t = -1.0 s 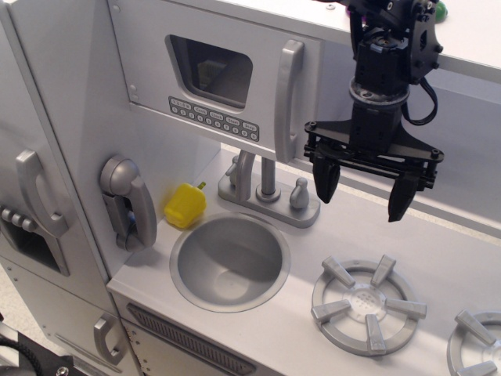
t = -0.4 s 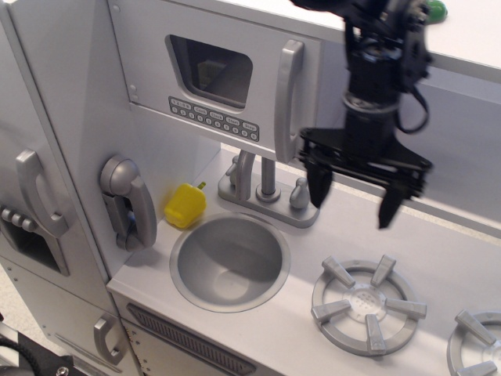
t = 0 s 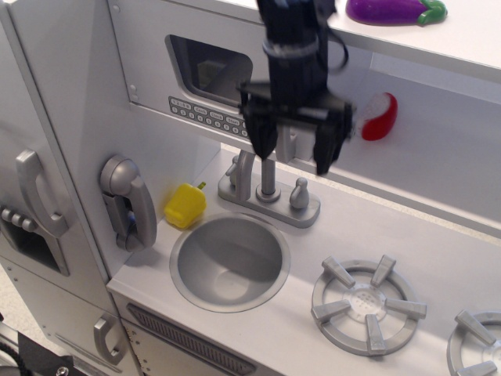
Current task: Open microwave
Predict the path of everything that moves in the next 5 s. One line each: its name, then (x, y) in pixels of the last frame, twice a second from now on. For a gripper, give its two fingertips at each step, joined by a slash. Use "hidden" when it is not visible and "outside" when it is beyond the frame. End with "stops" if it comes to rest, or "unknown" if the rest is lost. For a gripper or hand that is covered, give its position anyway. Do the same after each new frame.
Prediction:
white microwave door with gray handle: (217, 75) (217, 75) (217, 75) (215, 77) (208, 85) (201, 91) (194, 96) (194, 96) (194, 96) (182, 101) (132, 119)
black two-finger gripper: (264, 157)/(322, 174) (249, 103)/(309, 111) (268, 70)/(328, 74) (265, 79)/(309, 85) (249, 98)/(271, 105) (251, 127)/(294, 143) (254, 157)/(317, 180) (350, 143)/(419, 161) (314, 95)/(377, 110) (237, 104)/(289, 124) (164, 117)/(210, 141)

